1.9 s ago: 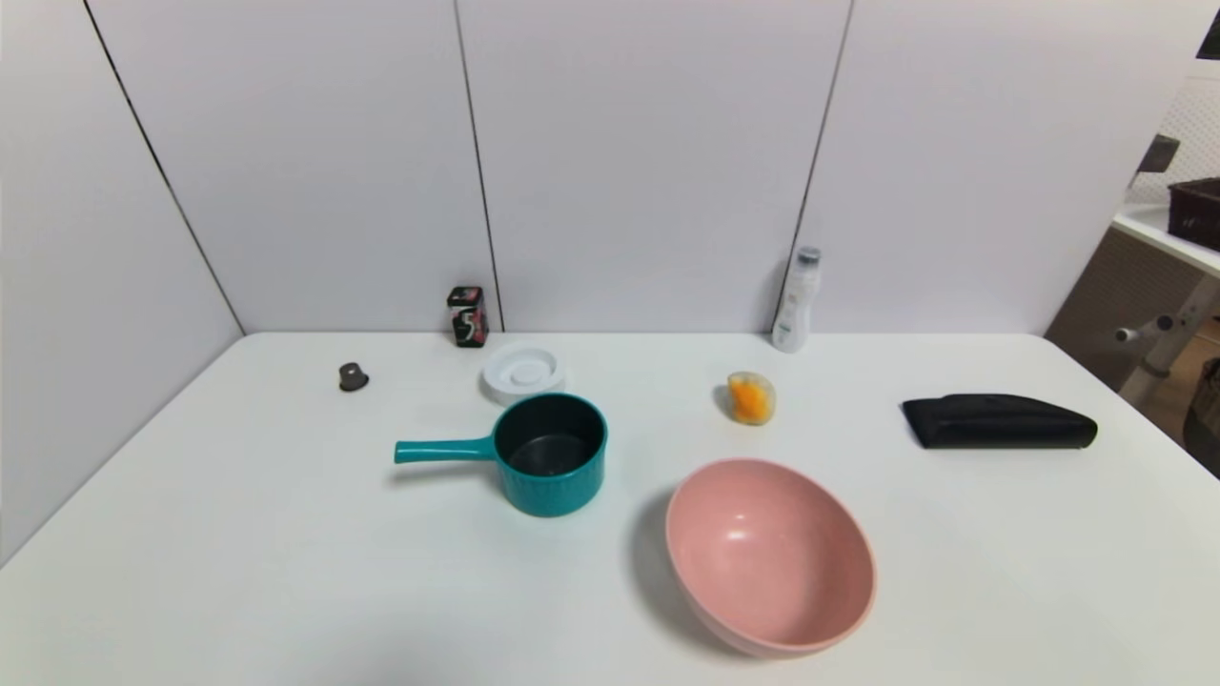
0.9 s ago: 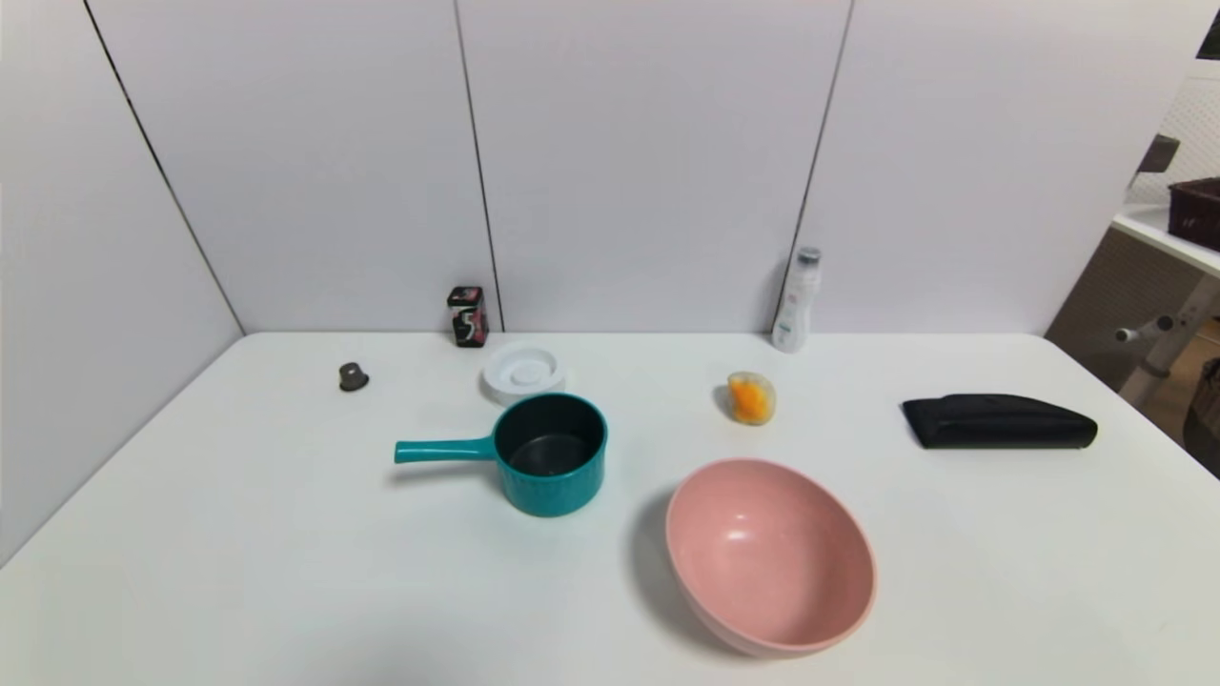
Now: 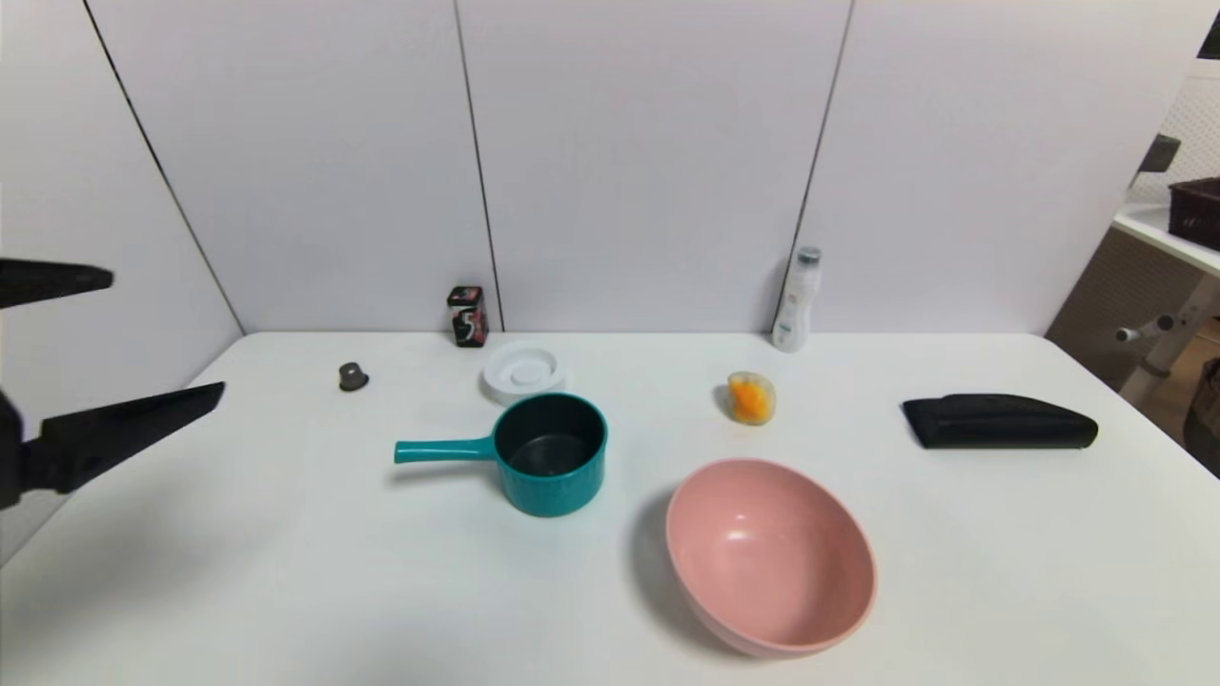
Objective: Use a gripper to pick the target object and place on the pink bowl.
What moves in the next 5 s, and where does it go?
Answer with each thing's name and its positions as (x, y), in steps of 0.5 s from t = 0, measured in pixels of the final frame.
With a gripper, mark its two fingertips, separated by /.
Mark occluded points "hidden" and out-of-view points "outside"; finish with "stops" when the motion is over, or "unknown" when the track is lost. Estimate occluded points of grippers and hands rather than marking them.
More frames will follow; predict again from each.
robot's left gripper: (105, 264)/(210, 367) (361, 275)/(375, 390) (431, 341)/(419, 448) (479, 354)/(469, 454) (498, 358)/(493, 449) (508, 355)/(509, 440) (516, 350)/(520, 432) (531, 343)/(540, 422) (533, 351)/(542, 429) (548, 356)/(556, 430) (565, 368)/(569, 444)

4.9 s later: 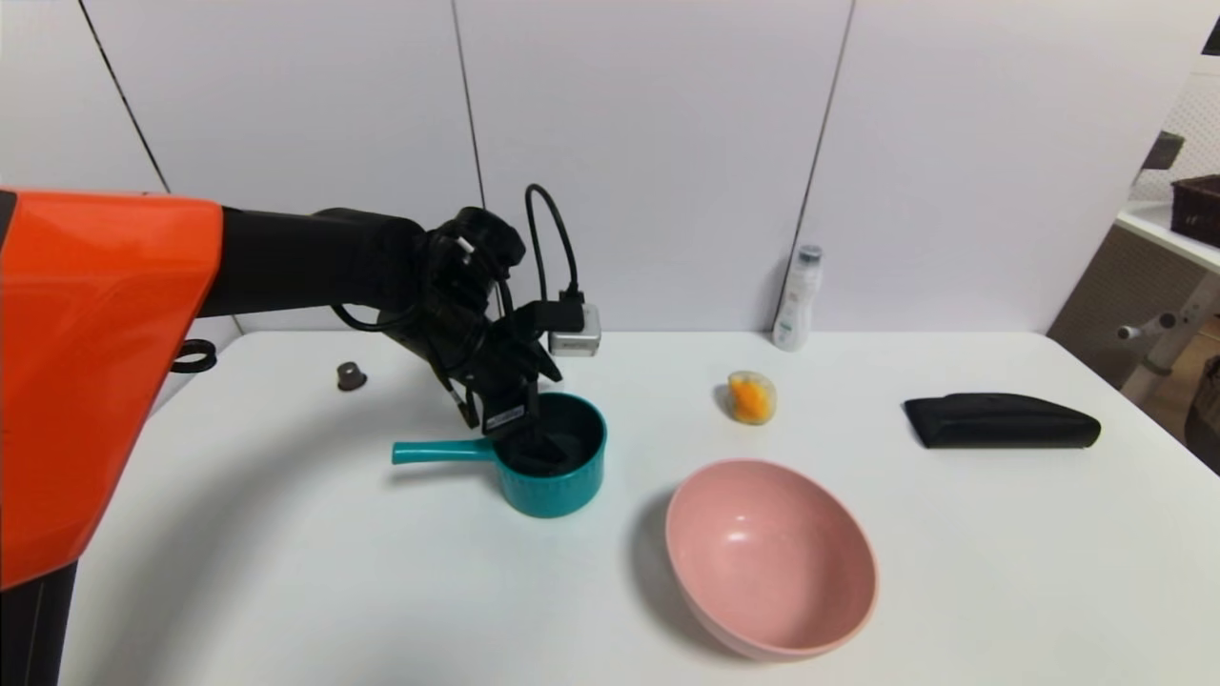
teal saucepan: (532, 454) (532, 454) (540, 459) (548, 465) (557, 471) (558, 430) (564, 387) (620, 379) (691, 436) (734, 484) (744, 515)
robot's left gripper: (559, 367)/(565, 441) (575, 364)/(574, 442) (586, 374)/(585, 445) (587, 409)/(587, 424) (588, 408)/(588, 416) (587, 370)/(587, 375) (584, 315)/(585, 320) (642, 293)/(644, 300) (729, 344)/(730, 352) (768, 400)/(770, 407) (771, 425)/(772, 432)

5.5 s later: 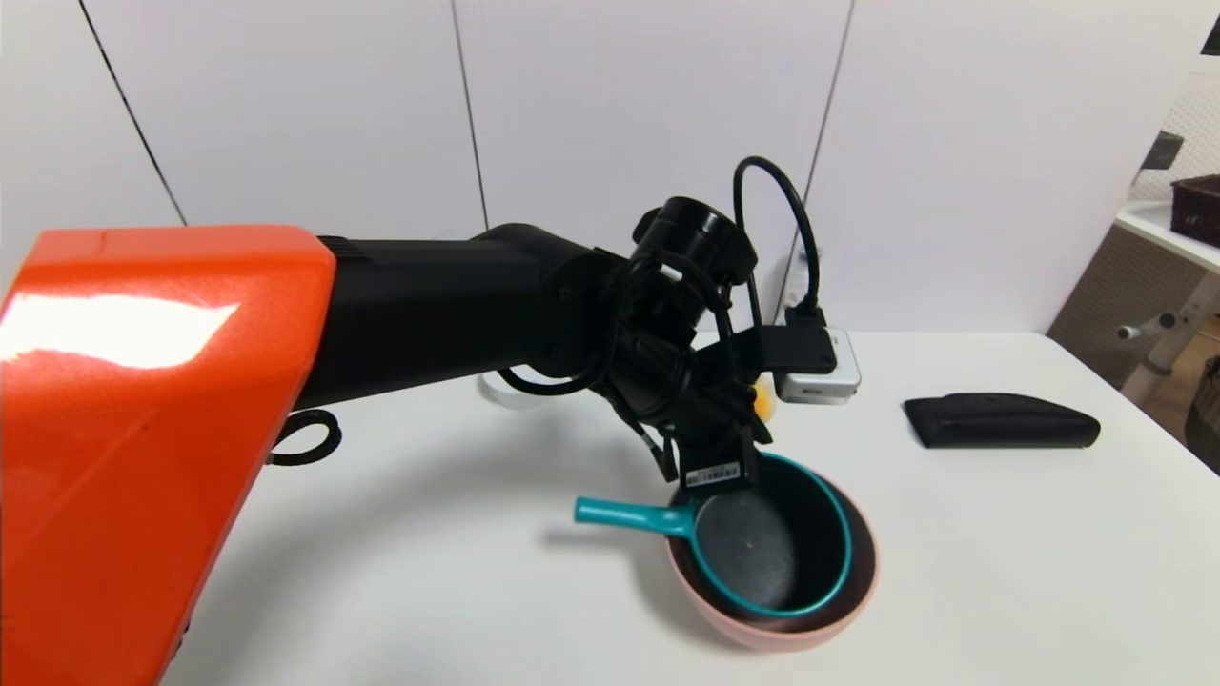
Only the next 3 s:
robot's left gripper: (771, 427)/(775, 452) (767, 403)/(780, 480) (721, 313)/(750, 412) (512, 304)/(554, 386) (276, 385)/(352, 462) (31, 590)/(165, 660) outside

